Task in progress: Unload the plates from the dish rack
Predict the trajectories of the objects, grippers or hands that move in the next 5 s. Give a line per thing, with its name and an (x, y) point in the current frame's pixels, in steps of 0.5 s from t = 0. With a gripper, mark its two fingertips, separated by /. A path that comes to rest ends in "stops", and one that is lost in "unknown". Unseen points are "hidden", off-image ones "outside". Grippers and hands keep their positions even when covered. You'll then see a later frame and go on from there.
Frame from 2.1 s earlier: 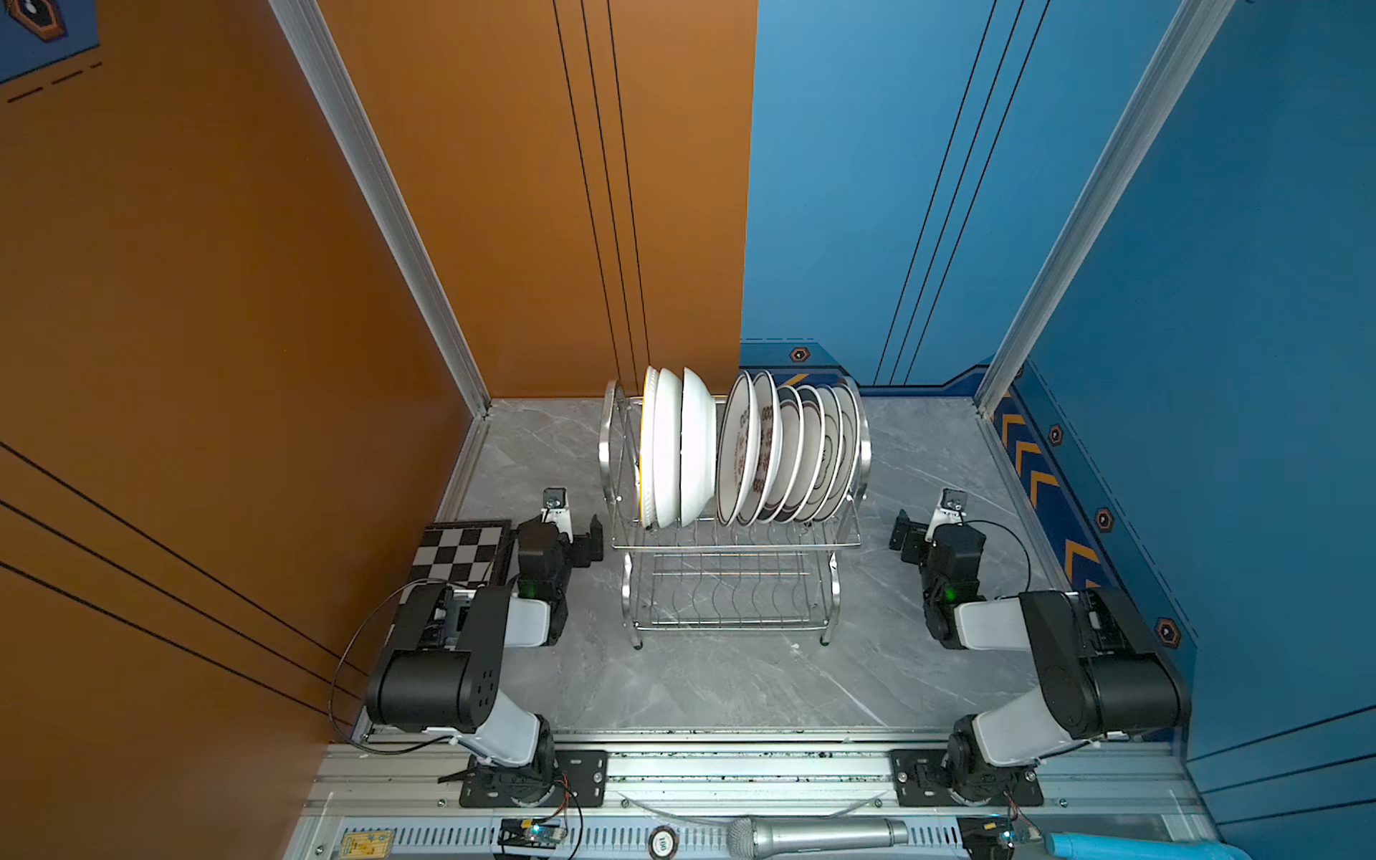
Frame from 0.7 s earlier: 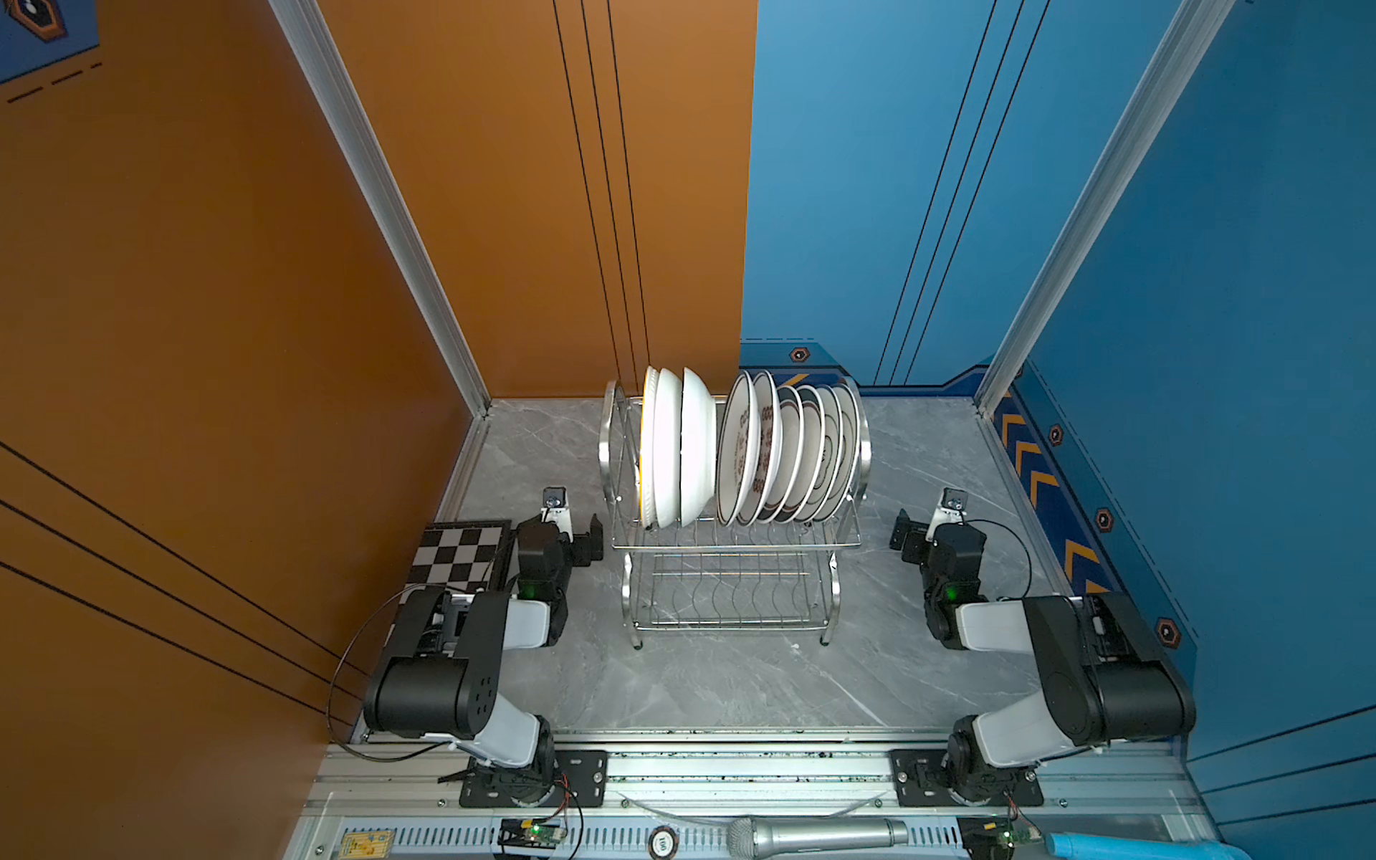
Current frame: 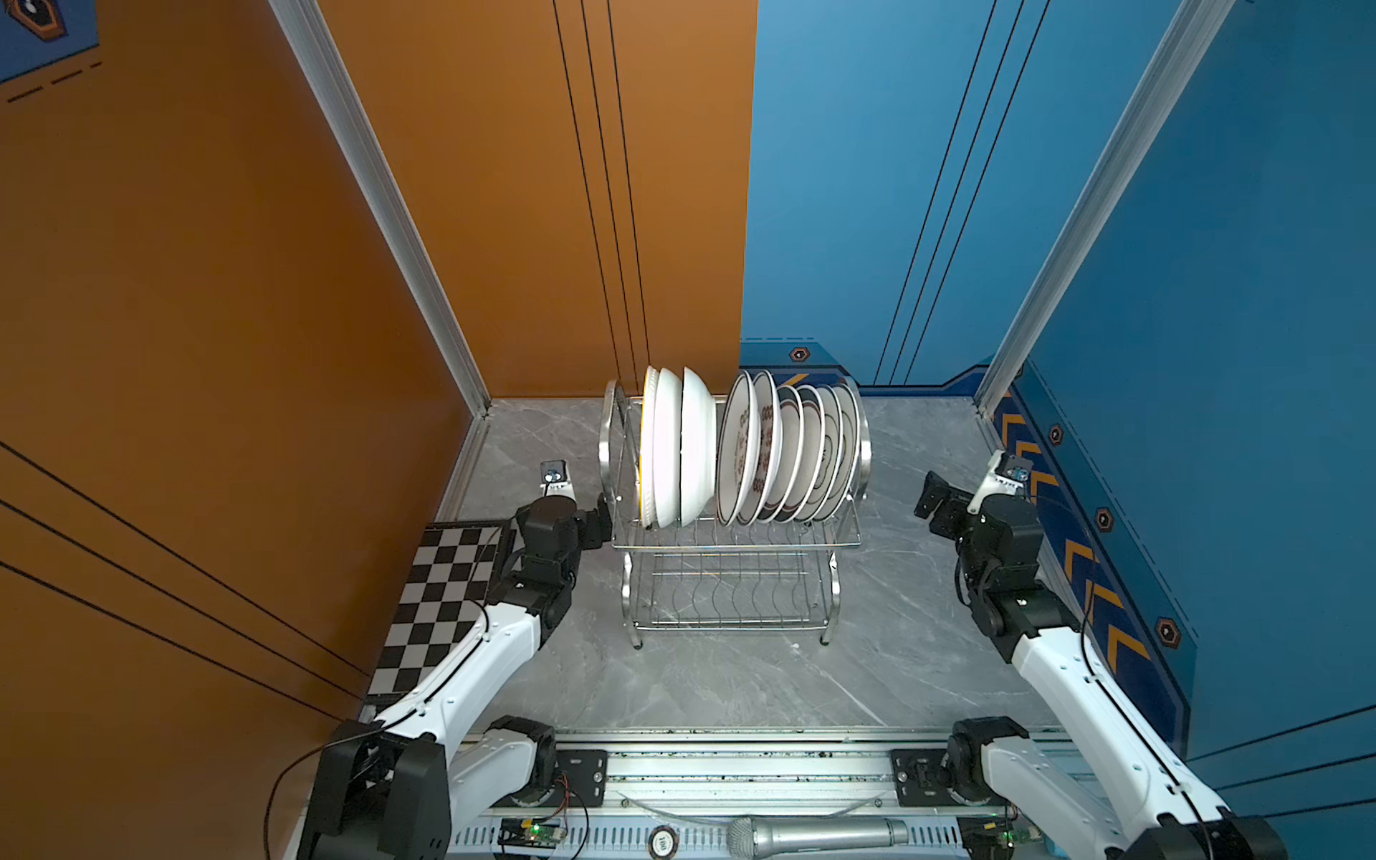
metal dish rack with plates: (733, 507) (733, 507) (733, 507) (733, 507) (733, 507) (737, 507) (743, 505) (757, 493) (771, 471) (794, 442) (808, 422)
yellow-rimmed dotted plate: (649, 447) (649, 447) (649, 447) (649, 447) (649, 447) (653, 447) (660, 445) (677, 432) (692, 408) (721, 377) (737, 354)
robot's left gripper: (547, 503)/(603, 498) (558, 546)/(612, 534) (554, 577)/(608, 560) (572, 602)/(622, 584) (605, 608)/(652, 601) (618, 598)/(654, 593) (626, 592)/(655, 588) (643, 577)/(668, 575) (659, 550)/(682, 549) (685, 520)/(706, 518) (695, 495)/(716, 493)
robot's right gripper: (931, 477)/(990, 497) (872, 530)/(930, 540) (845, 564)/(901, 569) (822, 593)/(872, 593) (814, 588)/(857, 589) (821, 579)/(854, 581) (821, 570)/(843, 572) (833, 553)/(847, 556) (845, 535)/(856, 537) (860, 506)/(871, 509) (867, 488)/(877, 491)

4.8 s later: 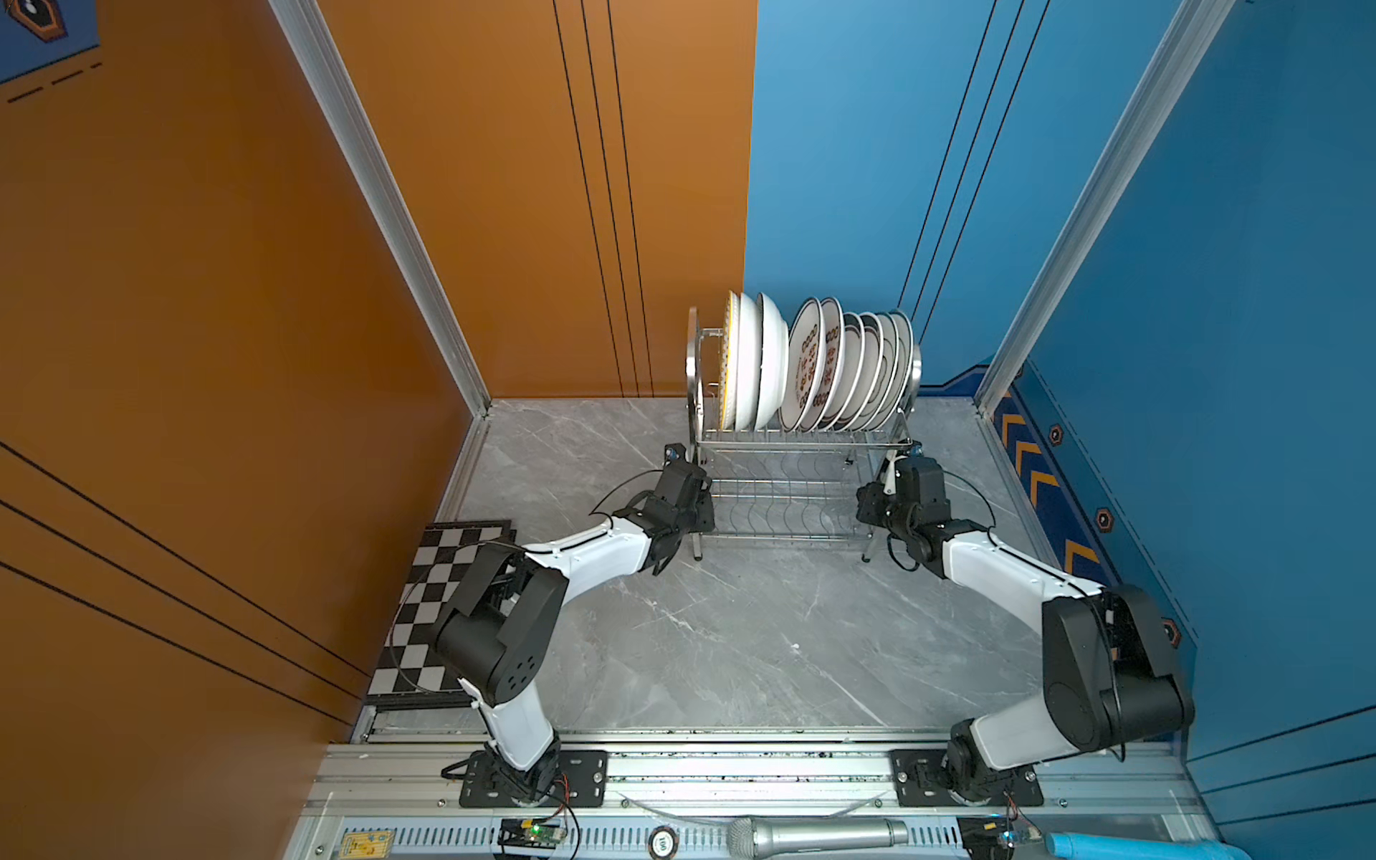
metal dish rack with plates: (802, 428) (817, 413) (828, 402) (840, 398) (850, 396) (856, 396) (859, 396) (862, 396) (866, 396) stops
yellow-rimmed dotted plate: (731, 361) (746, 344) (761, 333) (777, 332) (789, 332) (797, 334) (802, 335) (806, 336) (812, 337) (829, 336) (830, 335)
robot's left gripper: (690, 503)/(711, 501) (703, 487)/(724, 485) (718, 484)/(738, 483) (735, 486)/(754, 485) (757, 496)/(776, 497) (763, 497)/(784, 498) (774, 499)/(797, 501) (779, 505)/(812, 509) (785, 508)/(820, 513) (802, 510)/(840, 517) (801, 516)/(844, 526)
robot's right gripper: (863, 493)/(873, 496) (872, 480)/(882, 483) (881, 466)/(893, 470) (894, 459)/(908, 463) (901, 471)/(919, 475) (904, 471)/(924, 477) (908, 470)/(932, 479) (918, 466)/(948, 479) (928, 467)/(960, 483) (954, 463)/(988, 483) (955, 469)/(989, 490)

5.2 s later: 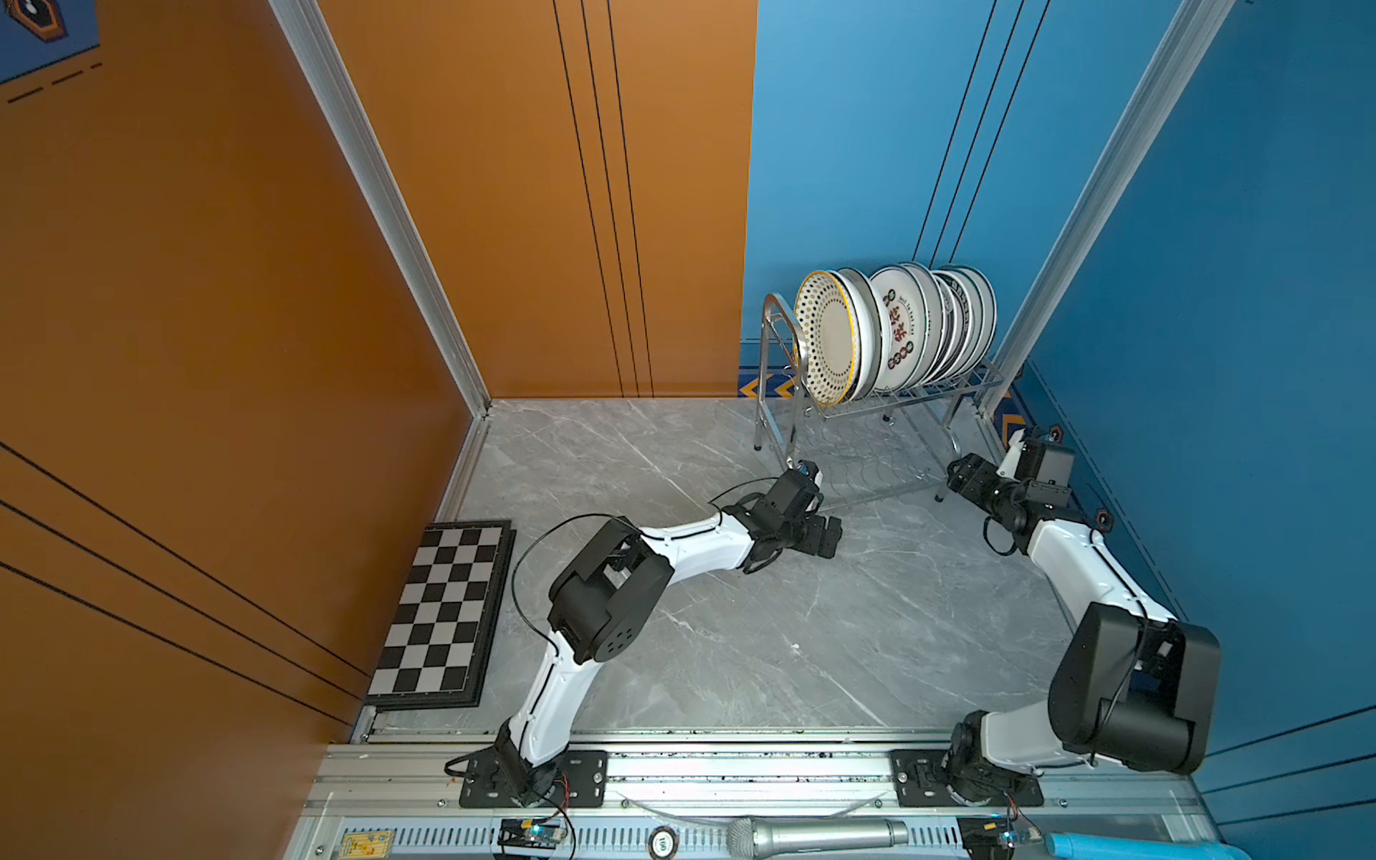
robot's left gripper: (797, 521)/(842, 534) (777, 533)/(823, 547) (743, 540)/(793, 554) (692, 539)/(747, 548) (665, 551)/(722, 561) (644, 562)/(698, 567) stops
robot's right gripper: (953, 467)/(988, 489) (935, 472)/(978, 495) (878, 501)/(931, 515) (837, 506)/(896, 502) (806, 433)/(869, 426) (805, 395)/(863, 398) (808, 384)/(862, 389) (798, 381)/(849, 386) (802, 373)/(853, 377) (810, 368)/(857, 369) (821, 360)/(857, 360)

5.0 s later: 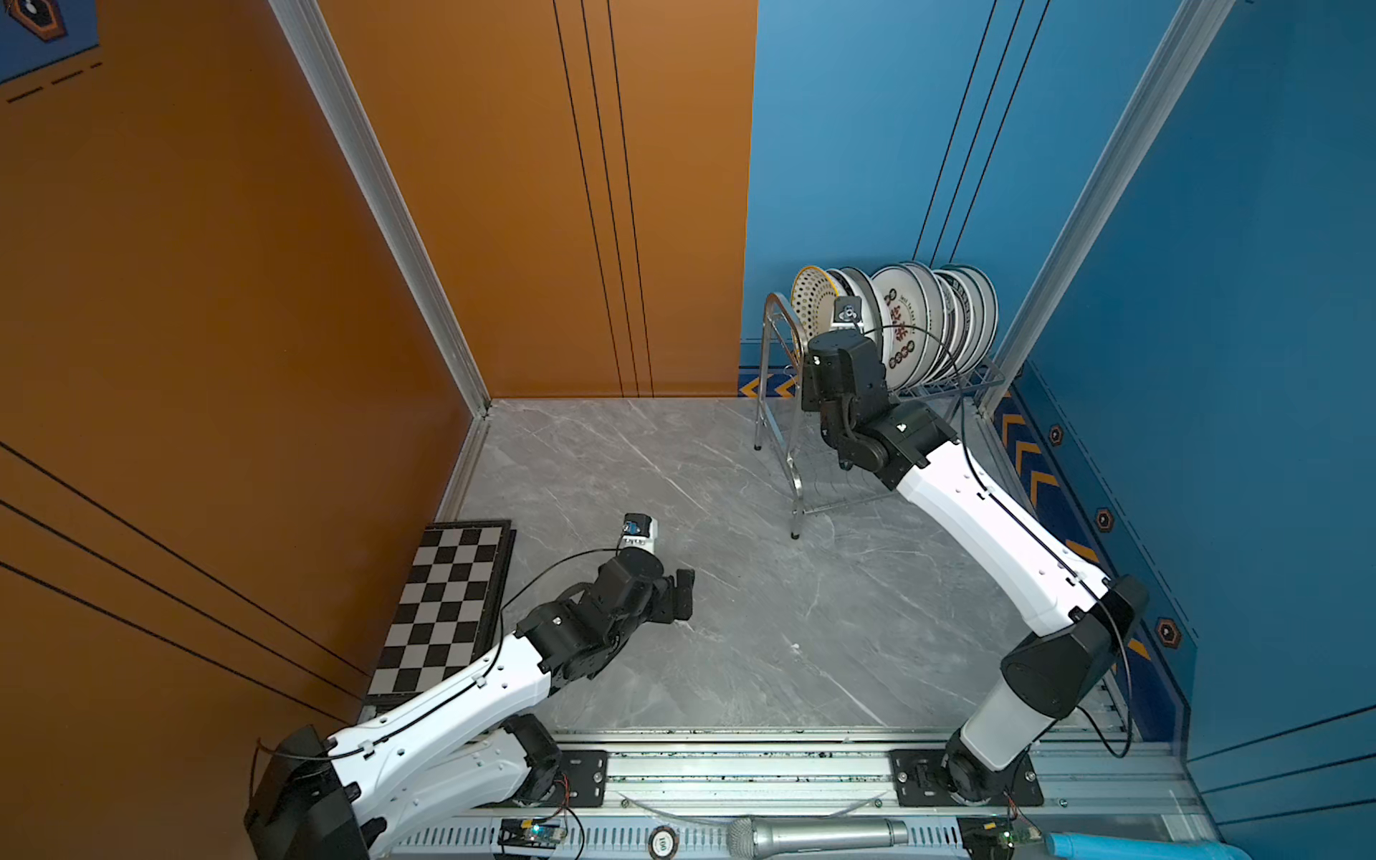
robot's right gripper: (821, 360)/(857, 360) (823, 353)/(849, 352) (831, 353)/(849, 352) (843, 355)/(850, 355) (849, 350)/(854, 350) (851, 349)/(856, 350) (853, 345)/(857, 345) (853, 336)/(856, 336) (856, 334)/(859, 335) (852, 321)/(855, 321) (858, 305)/(861, 306)

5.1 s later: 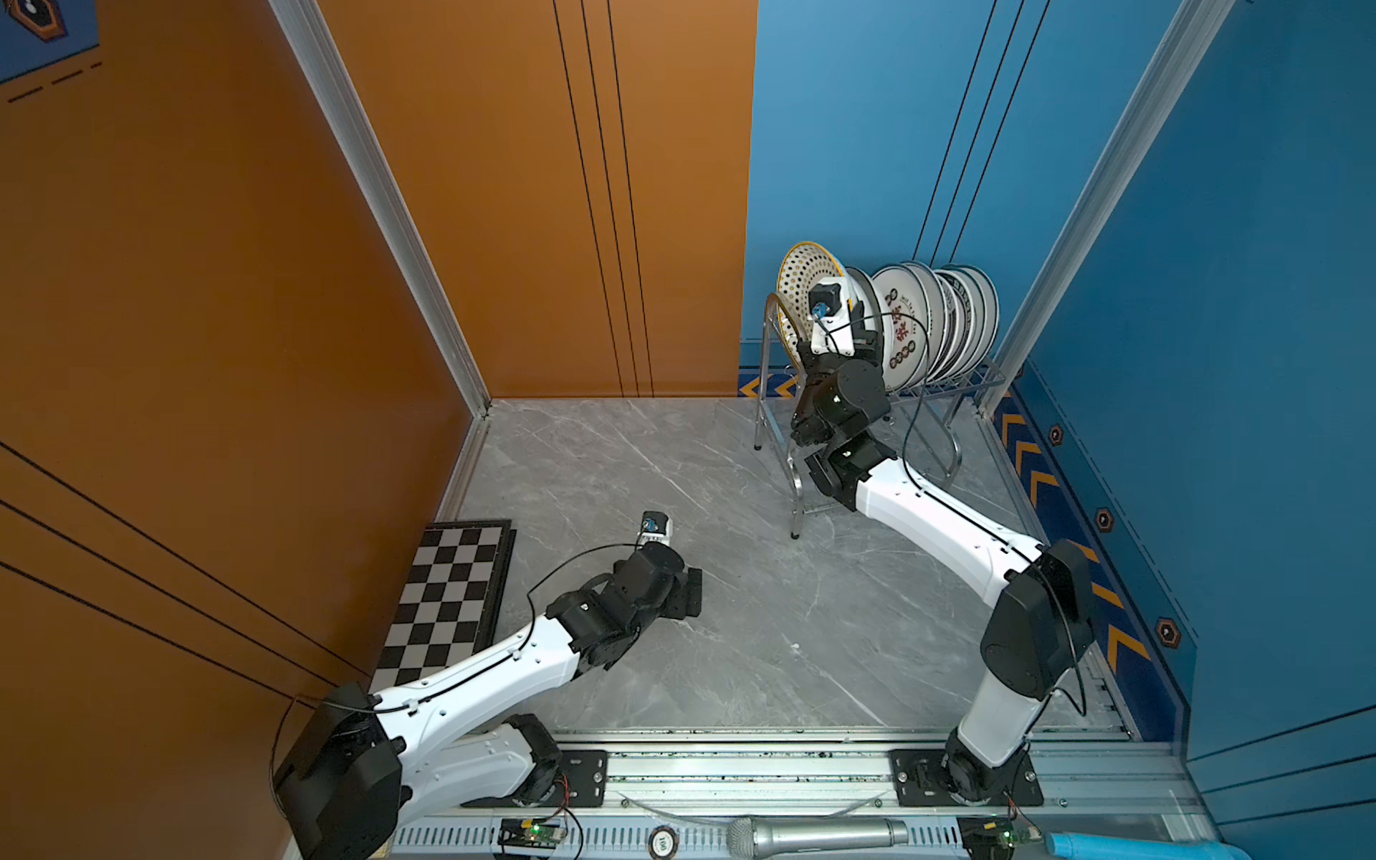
yellow-rimmed dotted plate: (813, 307) (822, 289) (824, 279) (833, 267) (855, 249) (847, 260) (821, 285) (811, 315) (808, 348) (816, 398) (822, 464)
robot's left gripper: (651, 569)/(700, 575) (659, 564)/(708, 571) (668, 562)/(717, 570) (668, 562)/(717, 570) (670, 560)/(720, 569) (674, 557)/(723, 566) (676, 555)/(725, 564) (672, 544)/(722, 553) (656, 532)/(706, 536) (664, 541)/(710, 543) (671, 550)/(714, 551)
robot's right gripper: (860, 303)/(863, 303) (868, 288)/(871, 288) (874, 280)/(876, 281) (878, 275)/(881, 276) (915, 258)/(918, 259) (911, 271)/(914, 272) (880, 289)/(883, 289) (883, 307)/(886, 307) (875, 349)/(877, 349) (880, 387)/(883, 387) (889, 462)/(891, 463)

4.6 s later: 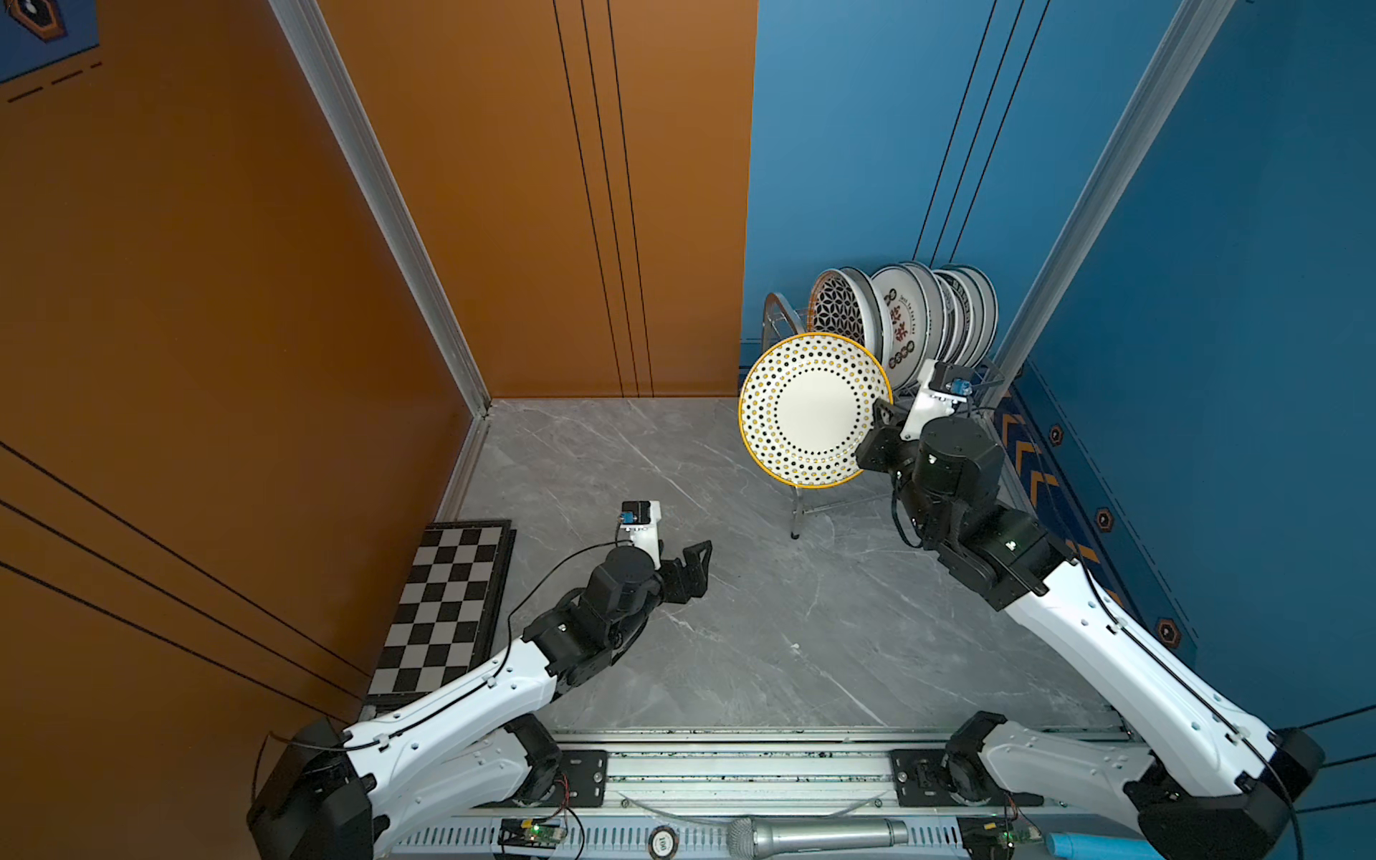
yellow-rimmed dotted plate: (817, 408) (823, 477) (807, 519) (790, 547) (772, 554) (758, 559) (750, 560) (719, 555) (663, 533) (621, 499) (599, 488)
robot's left gripper: (665, 544)/(710, 546) (675, 551)/(717, 552) (685, 567)/(722, 567) (694, 566)/(726, 563) (709, 569)/(727, 566) (715, 571)/(722, 569) (709, 564)/(712, 563) (685, 573)/(688, 571) (601, 551)/(604, 548) (570, 520)/(573, 517) (559, 503)/(562, 500)
robot's right gripper: (881, 403)/(883, 404) (884, 470)/(886, 471) (866, 516)/(868, 516) (844, 535)/(846, 536) (824, 543)/(825, 543) (809, 548)/(810, 548) (798, 546)/(804, 548) (781, 529)/(805, 536) (778, 533)/(808, 538) (771, 547)/(806, 550) (748, 552)/(783, 553)

